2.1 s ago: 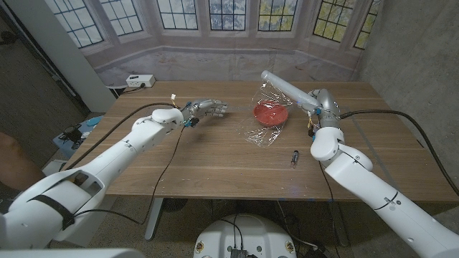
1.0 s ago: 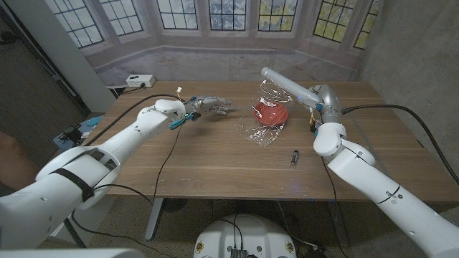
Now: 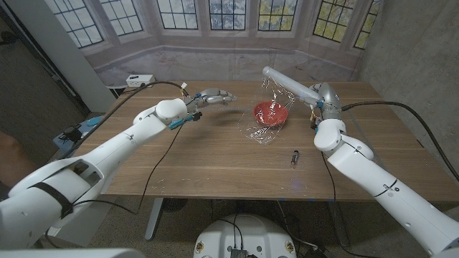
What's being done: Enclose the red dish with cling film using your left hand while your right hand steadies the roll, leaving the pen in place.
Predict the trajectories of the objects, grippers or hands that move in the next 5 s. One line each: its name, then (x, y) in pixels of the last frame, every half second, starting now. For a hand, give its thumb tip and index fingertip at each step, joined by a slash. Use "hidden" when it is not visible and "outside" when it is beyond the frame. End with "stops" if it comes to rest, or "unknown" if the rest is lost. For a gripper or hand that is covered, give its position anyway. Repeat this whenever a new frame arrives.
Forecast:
cling film roll: (295, 87) (297, 87) (299, 87) (299, 87) (299, 88) (299, 89) (300, 91) (301, 94) stops
left robot hand: (231, 100)/(237, 98) (233, 103)/(239, 102) (234, 106)/(241, 106) (235, 109)/(241, 110) (236, 111)/(240, 112) (238, 114)/(240, 114) (239, 115)/(240, 114) (240, 116)/(241, 116) (240, 116)/(242, 117) (241, 117)/(243, 119) (241, 120)/(245, 123)
right robot hand: (301, 99)/(310, 88) (301, 99)/(311, 88) (302, 98)/(313, 89) (303, 98)/(313, 89) (302, 99)/(313, 89) (302, 99)/(313, 90) (302, 101)/(314, 92) (302, 104)/(315, 95) stops

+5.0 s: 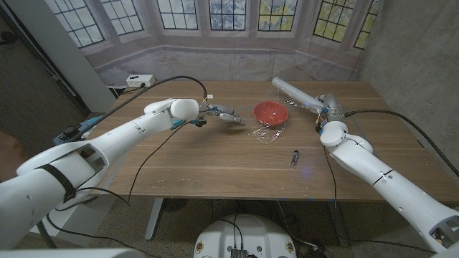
cling film roll: (302, 97) (302, 97) (302, 97) (301, 100) (301, 102) (299, 104) (298, 106) (296, 106) (293, 107) stops
left robot hand: (241, 120)/(245, 123) (241, 122)/(245, 124) (242, 123)/(245, 125) (242, 122)/(246, 125) (242, 121)/(244, 124) (242, 120)/(244, 124) (242, 122)/(244, 125) (241, 122)/(244, 125) (239, 123)/(240, 127) (236, 124)/(238, 128) (236, 126)/(237, 130)
right robot hand: (302, 107)/(316, 98) (302, 106)/(316, 98) (302, 107)/(316, 98) (302, 109)/(315, 101) (301, 111)/(315, 102) (300, 113)/(313, 105) (299, 115)/(312, 107) (298, 115)/(311, 107) (295, 115)/(308, 107) stops

